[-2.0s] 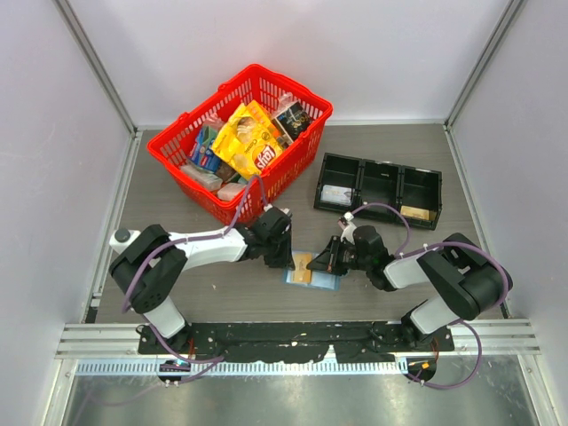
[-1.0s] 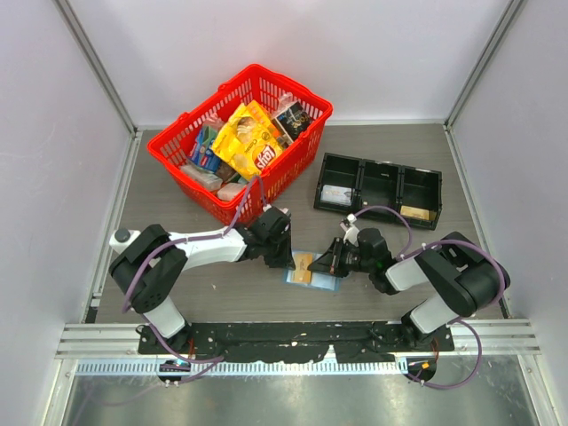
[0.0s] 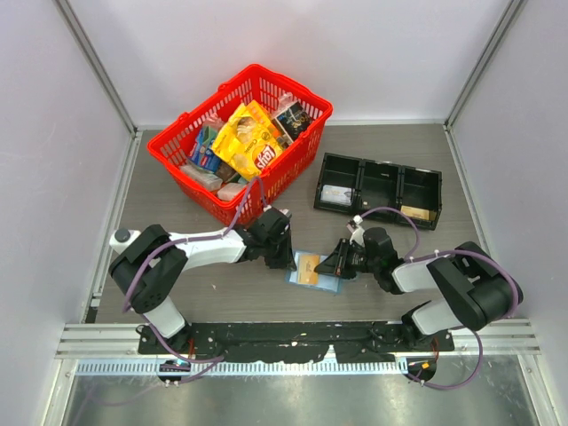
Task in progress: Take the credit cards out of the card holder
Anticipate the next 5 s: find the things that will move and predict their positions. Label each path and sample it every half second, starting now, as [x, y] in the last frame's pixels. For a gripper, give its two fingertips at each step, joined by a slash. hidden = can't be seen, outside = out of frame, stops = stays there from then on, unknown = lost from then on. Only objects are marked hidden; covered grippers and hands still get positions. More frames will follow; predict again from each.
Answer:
gold credit card: [308, 270] [308, 269] [308, 269] [308, 269] [310, 269] [311, 269] [319, 268] [333, 248] [359, 214] [406, 194] [419, 191]
robot's left gripper: [295, 267]/[295, 267] [297, 266]/[297, 266] [299, 264]/[299, 264] [300, 264]/[300, 264] [300, 264]/[300, 264] [301, 265]/[301, 265] [301, 265]/[301, 265] [296, 264]/[299, 264] [271, 195]/[297, 194] [208, 191]/[240, 189] [185, 198]/[219, 193]
robot's right gripper: [316, 269]/[317, 270] [315, 268]/[315, 268] [315, 268]/[315, 268] [315, 268]/[315, 268] [318, 268]/[318, 268] [316, 266]/[318, 267] [324, 265]/[324, 265] [339, 252]/[339, 252] [363, 214]/[363, 214] [412, 197]/[412, 197] [425, 195]/[425, 195]

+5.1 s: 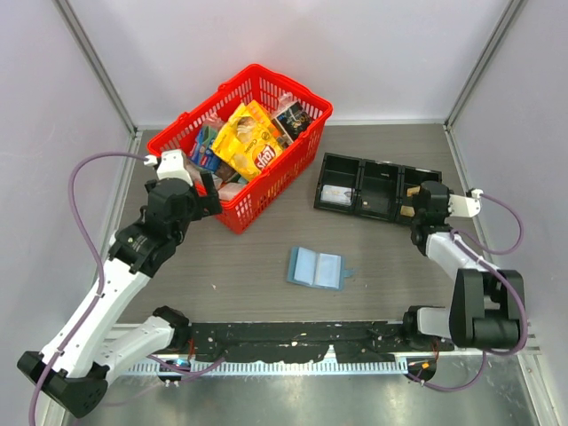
robot's left gripper: [182, 197]/[216, 192] [178, 196]/[213, 190] [177, 197]/[212, 191] [190, 197]/[223, 192] [240, 214]/[273, 218] [276, 241]/[307, 251] [278, 251]/[308, 260] [287, 257]/[307, 263] [296, 261]/[298, 262] stops
robot's right gripper: [424, 192]/[424, 192] [419, 189]/[419, 189] [416, 190]/[417, 202] [410, 175]/[421, 198] [341, 222]/[358, 231] [328, 253]/[343, 257] [327, 259]/[339, 262] [326, 261]/[338, 264] [324, 261]/[336, 264] [320, 257]/[335, 260] [317, 254]/[329, 257]

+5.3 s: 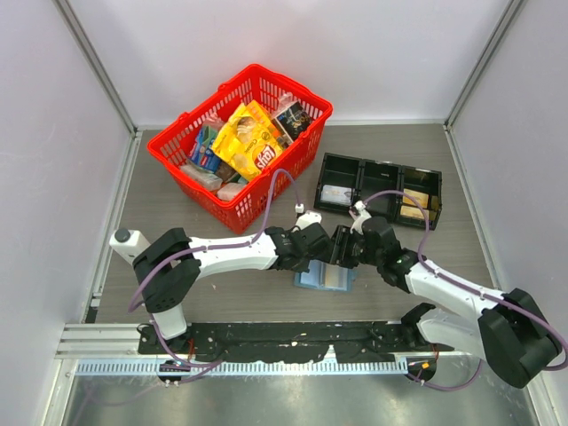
robot's right gripper: [314, 256]/[323, 258] [311, 261]/[320, 264] [320, 261]/[327, 263] [320, 264]/[326, 266] [319, 265]/[325, 267] [318, 267]/[323, 268] [321, 267]/[321, 267] [322, 267]/[322, 267] [322, 267]/[322, 267] [322, 268]/[323, 269] [327, 265]/[327, 265]

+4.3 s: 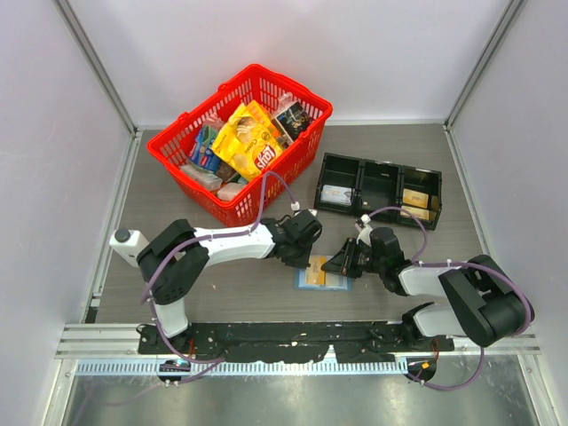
gold credit card: [316, 271] [323, 269] [332, 261] [347, 237] [379, 217] [411, 198] [421, 195] [419, 195] hidden [414, 203] hidden
robot's left gripper: [305, 267]/[305, 267] [305, 267]/[305, 267] [305, 266]/[305, 266] [299, 246]/[313, 250] [239, 185]/[273, 188] [184, 194]/[220, 192] [170, 192]/[207, 187] [170, 191]/[207, 186] [174, 191]/[211, 187] [200, 189]/[236, 187] [259, 209]/[293, 215]
robot's right gripper: [322, 267]/[323, 268] [322, 267]/[322, 267] [339, 264]/[339, 264] [355, 236]/[355, 236] [389, 210]/[389, 210] [422, 195]/[422, 195] [427, 199]/[427, 199] [420, 197]/[420, 199] [418, 180]/[422, 205] [391, 179]/[411, 196] [329, 234]/[349, 236]

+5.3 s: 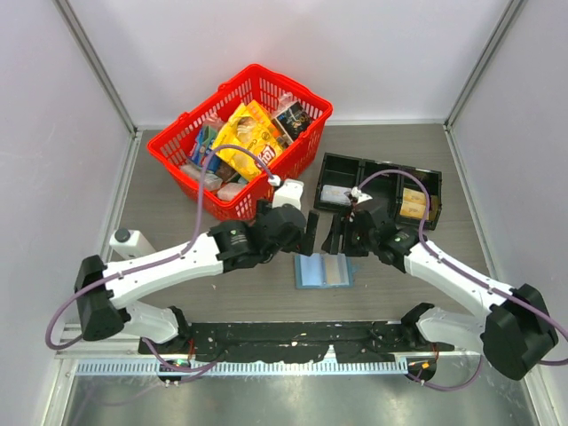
gold credit card: [335, 269] [335, 269] [335, 269] [335, 269] [335, 269] [335, 269] [334, 270] [331, 271] [323, 271] [319, 272] [316, 272]
robot's left gripper: [279, 227]/[311, 236] [287, 252]/[317, 261] [287, 256]/[311, 260] [294, 262]/[305, 264] [296, 263]/[304, 265] [297, 263]/[304, 265] [297, 264]/[303, 265] [296, 264]/[302, 265] [297, 264]/[303, 265] [293, 263]/[301, 264] [295, 259]/[306, 260]
robot's right gripper: [323, 248]/[341, 249] [329, 259]/[345, 260] [330, 262]/[346, 262] [329, 262]/[345, 262] [331, 261]/[346, 261] [331, 262]/[346, 263] [332, 264]/[342, 264] [323, 263]/[334, 263] [313, 261]/[324, 261] [316, 265]/[326, 265] [339, 256]/[353, 256]

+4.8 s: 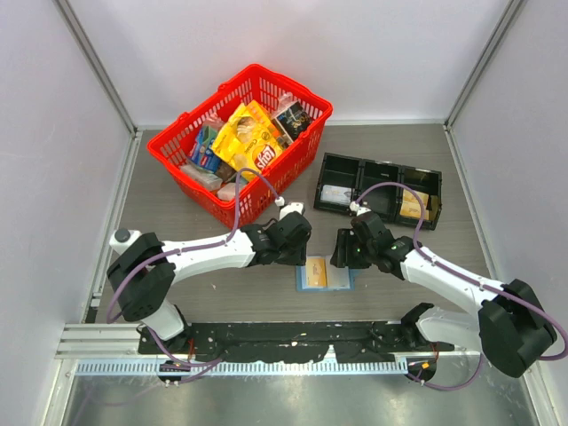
robot's left gripper: [294, 258]/[305, 259] [302, 260]/[310, 261] [304, 267]/[306, 268] [304, 268]/[304, 268] [303, 268]/[303, 268] [303, 267]/[303, 267] [303, 268]/[307, 268] [313, 267]/[314, 267] stops
robot's right gripper: [331, 262]/[344, 262] [324, 253]/[334, 253] [318, 264]/[324, 266] [322, 265]/[327, 267] [321, 268]/[323, 269] [326, 268]/[326, 268] stops

